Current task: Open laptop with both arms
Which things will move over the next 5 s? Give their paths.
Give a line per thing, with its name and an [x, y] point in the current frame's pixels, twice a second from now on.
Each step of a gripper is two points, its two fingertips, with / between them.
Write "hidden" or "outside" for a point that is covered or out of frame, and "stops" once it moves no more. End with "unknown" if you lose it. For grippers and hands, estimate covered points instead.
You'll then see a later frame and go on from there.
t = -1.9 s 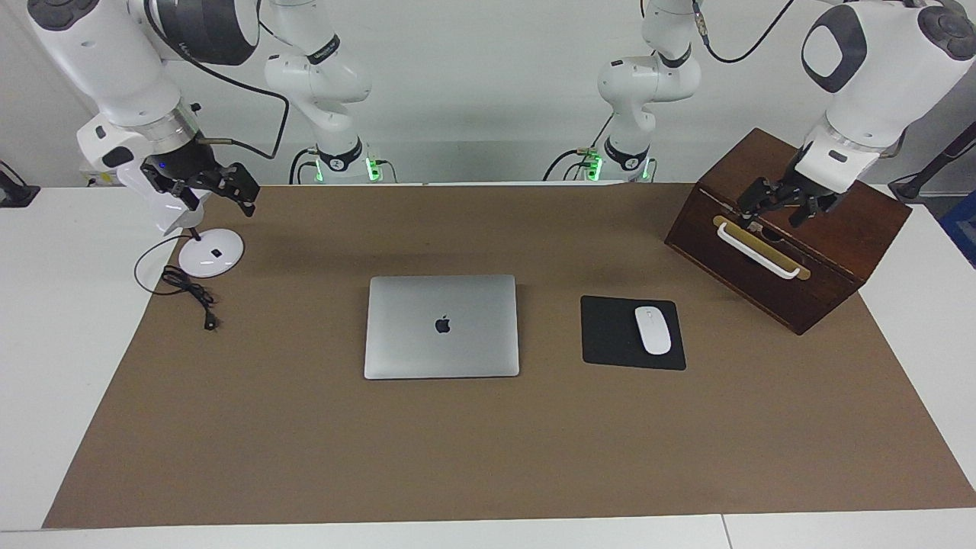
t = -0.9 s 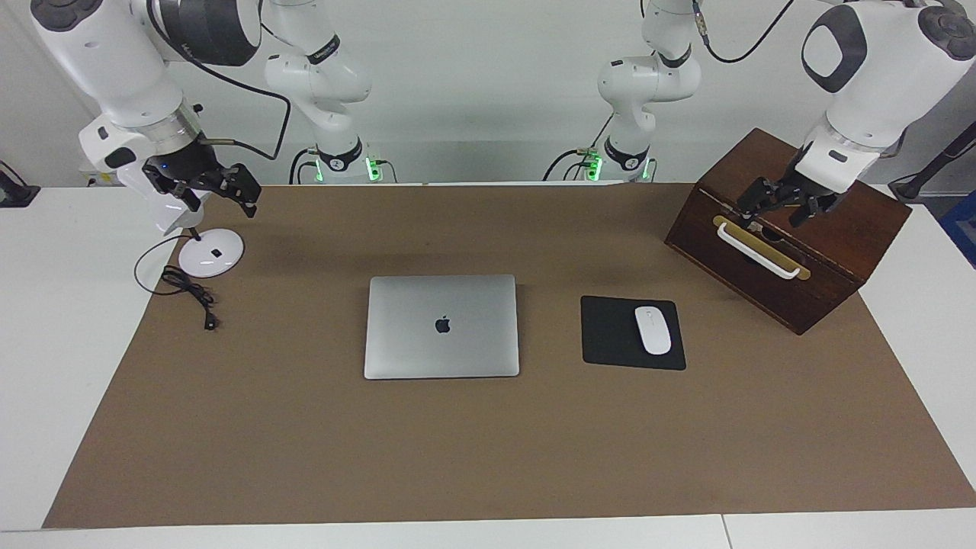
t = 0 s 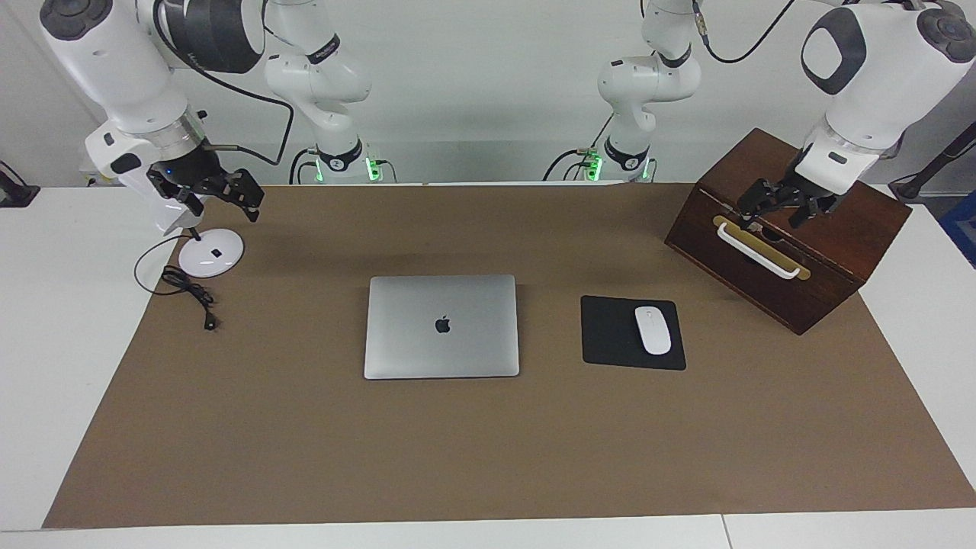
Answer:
robot's left gripper: [746, 226]/[793, 224] [758, 231]/[779, 230] [764, 237]/[765, 237] [711, 262]/[712, 262] [642, 262]/[642, 262] [588, 251]/[588, 251] [552, 245]/[552, 245] [530, 254]/[531, 254] [523, 259]/[523, 259] [517, 270]/[518, 270] [508, 283]/[508, 283]
robot's right gripper: [202, 211]/[253, 217] [221, 229]/[269, 232] [270, 242]/[308, 241] [335, 228]/[368, 225] [370, 224]/[400, 221] [376, 216]/[405, 213] [390, 208]/[417, 205] [401, 215]/[427, 214] [408, 230]/[435, 231] [412, 244]/[439, 245] [416, 249]/[444, 250]

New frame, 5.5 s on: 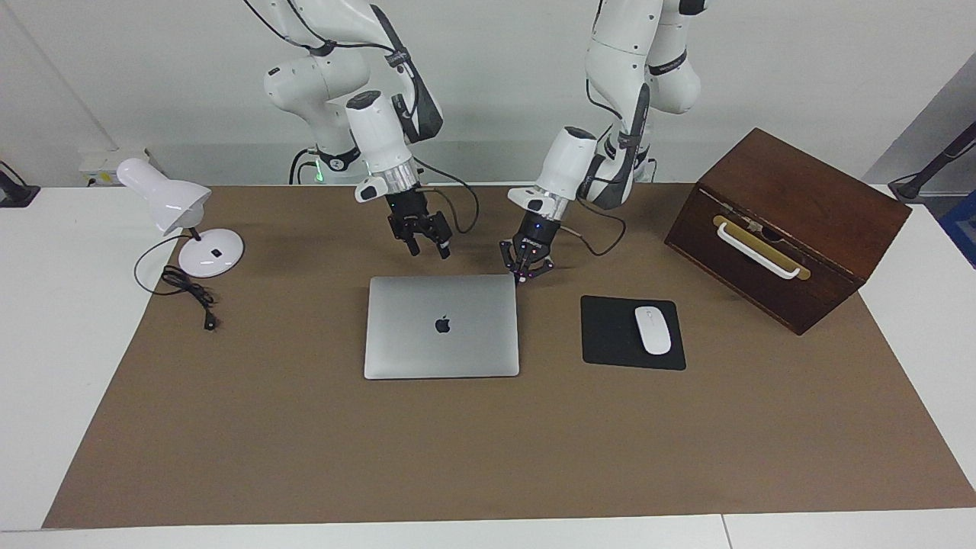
robot's right gripper: [418, 254]/[445, 257] [417, 263]/[444, 267] [419, 271]/[447, 275] [419, 271]/[447, 275] [420, 273]/[447, 277] [420, 277]/[448, 281] [423, 281]/[451, 285] [422, 294]/[449, 298] [427, 303]/[455, 307] [426, 316]/[455, 318] [422, 326]/[452, 328]

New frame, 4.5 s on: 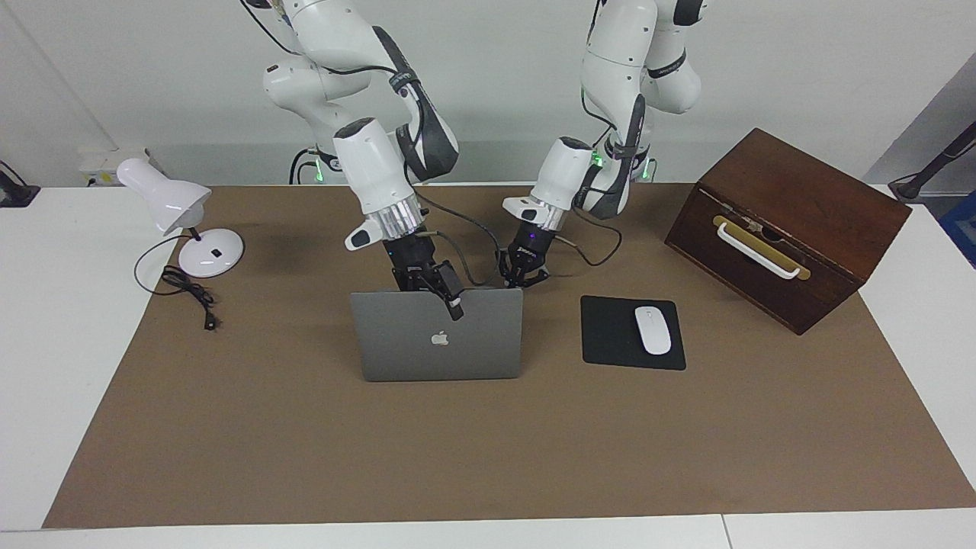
robot's left gripper: [507, 299]/[507, 299] [507, 299]/[507, 299] [507, 299]/[507, 299] [507, 299]/[507, 299] [507, 299]/[507, 299] [507, 299]/[507, 299] [506, 300]/[506, 300] [495, 297]/[495, 297] [494, 285]/[494, 285] [497, 270]/[498, 271] [525, 265]/[525, 265]
robot's right gripper: [426, 315]/[455, 318] [422, 326]/[452, 328] [419, 336]/[450, 338] [407, 349]/[438, 351] [404, 352]/[435, 354] [450, 323]/[481, 329] [438, 268]/[476, 280] [332, 213]/[382, 218] [227, 169]/[283, 165] [176, 178]/[233, 174] [191, 203]/[245, 200]

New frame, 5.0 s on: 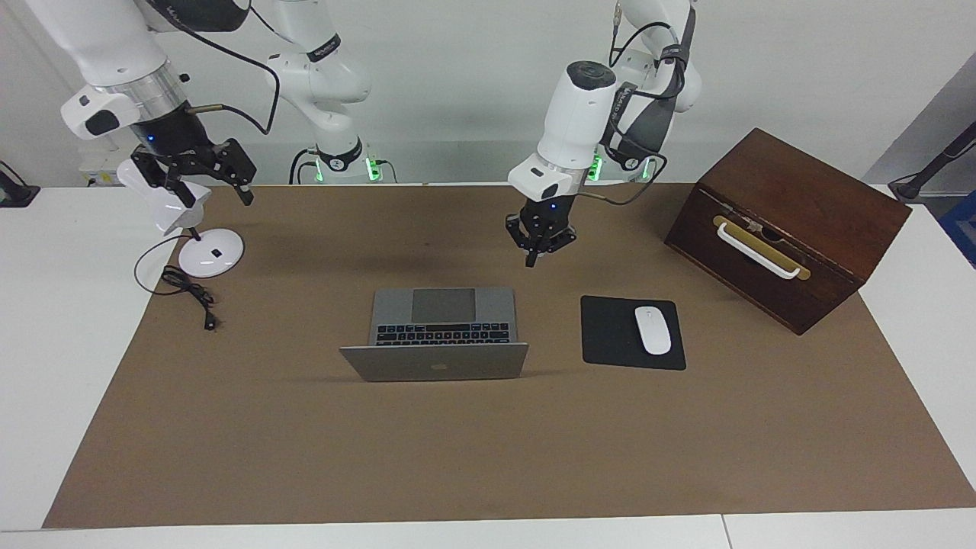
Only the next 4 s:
robot's left gripper: [529, 265]/[529, 265] [583, 250]/[584, 251] [626, 233]/[640, 235] [675, 221]/[723, 222] [736, 216]/[780, 212] [748, 209]/[792, 204] [741, 225]/[786, 219] [730, 227]/[776, 223] [730, 221]/[775, 219]
robot's right gripper: [193, 203]/[246, 201] [222, 202]/[275, 201] [230, 202]/[283, 201] [230, 202]/[283, 201] [216, 195]/[269, 198] [197, 193]/[251, 198] stops

